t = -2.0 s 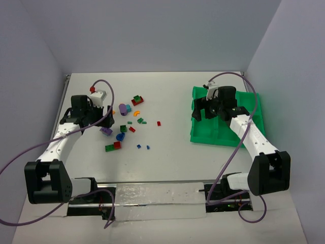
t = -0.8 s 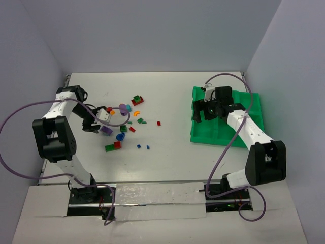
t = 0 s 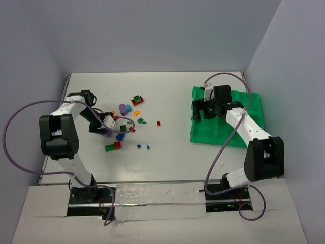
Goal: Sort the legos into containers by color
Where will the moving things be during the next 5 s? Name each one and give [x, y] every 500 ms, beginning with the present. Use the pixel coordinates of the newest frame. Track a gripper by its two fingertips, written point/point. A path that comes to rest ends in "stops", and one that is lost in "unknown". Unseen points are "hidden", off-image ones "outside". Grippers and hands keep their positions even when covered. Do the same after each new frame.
purple lego with orange pattern: [107, 132] [107, 135] hidden hidden [150, 109] [151, 110] [151, 110] [149, 110] [146, 93] [153, 90] [154, 91]
teal square lego: hidden hidden hidden hidden [154, 111] [155, 112] [156, 112] [159, 115] [217, 100] hidden hidden
robot's left gripper: [108, 125]/[104, 135] [108, 133]/[105, 139] [112, 108]/[111, 114] [143, 106]/[144, 111] [151, 106]/[151, 110] [154, 108]/[153, 112] [154, 109]/[154, 112] [150, 106]/[150, 109] [149, 92]/[151, 95] [153, 89]/[157, 92] [154, 90]/[157, 93]
robot's right gripper: [193, 118]/[207, 113] [193, 118]/[207, 113] [189, 118]/[202, 113] [167, 108]/[173, 98] [158, 116]/[159, 107] [155, 116]/[155, 110] [154, 115]/[154, 112] [161, 118]/[162, 113] [219, 100]/[223, 99] [248, 98]/[254, 97] [248, 101]/[254, 100]

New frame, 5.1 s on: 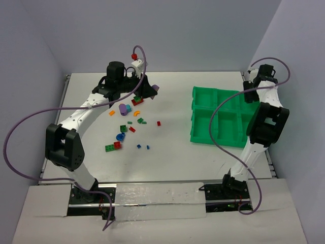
purple lego with orange pattern: [154, 91] [154, 103] [156, 110] [159, 111] [160, 111] hidden [228, 88] [227, 95] [225, 100] [222, 106] [222, 106]
robot's left gripper: [154, 90]/[157, 93] [151, 97]/[154, 101] [156, 109]/[159, 115] [158, 108]/[161, 115] [159, 110]/[161, 116] [155, 105]/[163, 120] [143, 95]/[154, 106] [129, 93]/[143, 98] [118, 96]/[133, 99] [115, 101]/[124, 111] [120, 104]/[126, 115]
robot's right gripper: [246, 101]/[255, 101] [236, 91]/[250, 91] [174, 92]/[183, 92] [157, 107]/[163, 107] [156, 111]/[158, 111] [166, 105]/[167, 106] [228, 85]/[231, 85] [226, 92]/[229, 93] [222, 95]/[231, 96] [218, 94]/[232, 95] [216, 84]/[230, 86]

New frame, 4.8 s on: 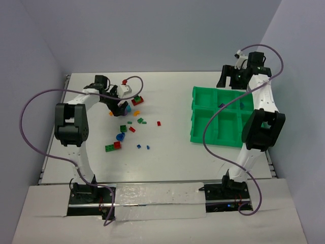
purple oval lego: [123, 109] [123, 109] [125, 105] [127, 99] [142, 105] [148, 108] [148, 109] [147, 110] [146, 110] [149, 108] [150, 108]
teal square lego: [128, 108] [128, 108] [130, 104] [133, 98] [148, 103] [154, 107] [158, 106] [164, 105] [200, 96] hidden [244, 105]
robot's left gripper: [118, 103]/[124, 114] [121, 105]/[125, 115] [122, 106]/[125, 114] [122, 92]/[127, 102] [142, 101]/[146, 112] [146, 104]/[150, 114] [146, 103]/[150, 114] [146, 104]/[150, 115] [144, 105]/[148, 116] [147, 103]/[151, 113] [147, 103]/[152, 113]
robot's right gripper: [217, 86]/[231, 88] [214, 85]/[228, 87] [207, 85]/[220, 87] [187, 89]/[199, 90] [158, 96]/[165, 97] [150, 104]/[155, 106] [151, 104]/[153, 106] [157, 103]/[159, 106] [192, 95]/[195, 97] [241, 96]/[247, 97] [242, 102]/[252, 103]

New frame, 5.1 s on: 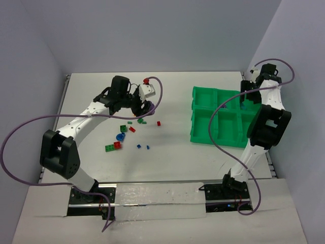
purple oval lego: [150, 108] [155, 111] [159, 114] [162, 116] [192, 102] [227, 89] [229, 94] [227, 101] stops
robot's left gripper: [147, 103]/[152, 113] [151, 104]/[155, 115] [158, 109]/[161, 120] [159, 110]/[162, 121] [155, 107]/[161, 123] [142, 98]/[153, 109] [128, 95]/[142, 102] [123, 101]/[137, 106] [120, 106]/[132, 110] [122, 111]/[129, 114] [128, 110]/[135, 113]
robot's right gripper: [240, 102]/[254, 103] [203, 90]/[216, 90] [165, 107]/[172, 110] [158, 113]/[161, 114] [173, 109]/[175, 110] [225, 88]/[231, 88] [227, 93]/[232, 94] [222, 96]/[231, 95] [216, 94]/[231, 93] [205, 86]/[221, 85] [201, 91]/[215, 91]

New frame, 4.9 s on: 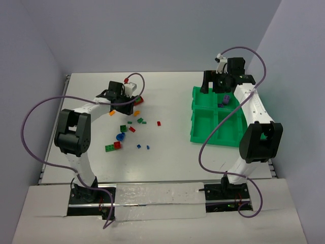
orange curved lego: [137, 113] [137, 113] [138, 113] [140, 106] [158, 106] [161, 107] [164, 108] [182, 102] [199, 94] [203, 94] hidden
robot's left gripper: [126, 110]/[133, 113] [132, 112]/[139, 115] [134, 113]/[137, 114] [137, 107]/[140, 108] [155, 106]/[157, 107] [158, 107]/[160, 109] [161, 109]/[162, 111] [152, 104]/[163, 115] [118, 100]/[132, 107] [106, 106]/[120, 111] [101, 108]/[113, 113]
robot's right gripper: [201, 91]/[216, 90] [200, 92]/[215, 91] [199, 91]/[214, 91] [180, 100]/[191, 103] [165, 103]/[171, 107] [163, 109]/[166, 112] [163, 110]/[164, 111] [168, 109]/[168, 110] [206, 90]/[207, 90] [203, 95]/[204, 95] [198, 96]/[208, 94]

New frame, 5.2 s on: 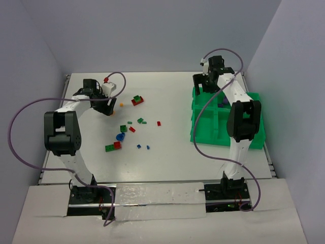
orange rectangular lego: [112, 113] [112, 113] [113, 112] [132, 108] [152, 106] [160, 104] [185, 95] [199, 95] [203, 102] [203, 105] [203, 105]
robot's left gripper: [102, 108]/[113, 113] [108, 113]/[113, 116] [111, 113]/[113, 114] [139, 104]/[141, 106] [153, 104]/[155, 106] [154, 105]/[156, 106] [131, 92]/[143, 101] [120, 101]/[132, 107] [118, 99]/[129, 103] [115, 103]/[125, 104] [119, 105]/[126, 105]
robot's right gripper: [196, 95]/[210, 93] [194, 85]/[208, 84] [186, 88]/[200, 89] [161, 98]/[169, 101] [155, 101]/[159, 105] [155, 104]/[156, 104] [175, 97]/[176, 97] [204, 89]/[205, 89] [202, 96]/[209, 96] [196, 94]/[208, 94] [195, 90]/[207, 90]

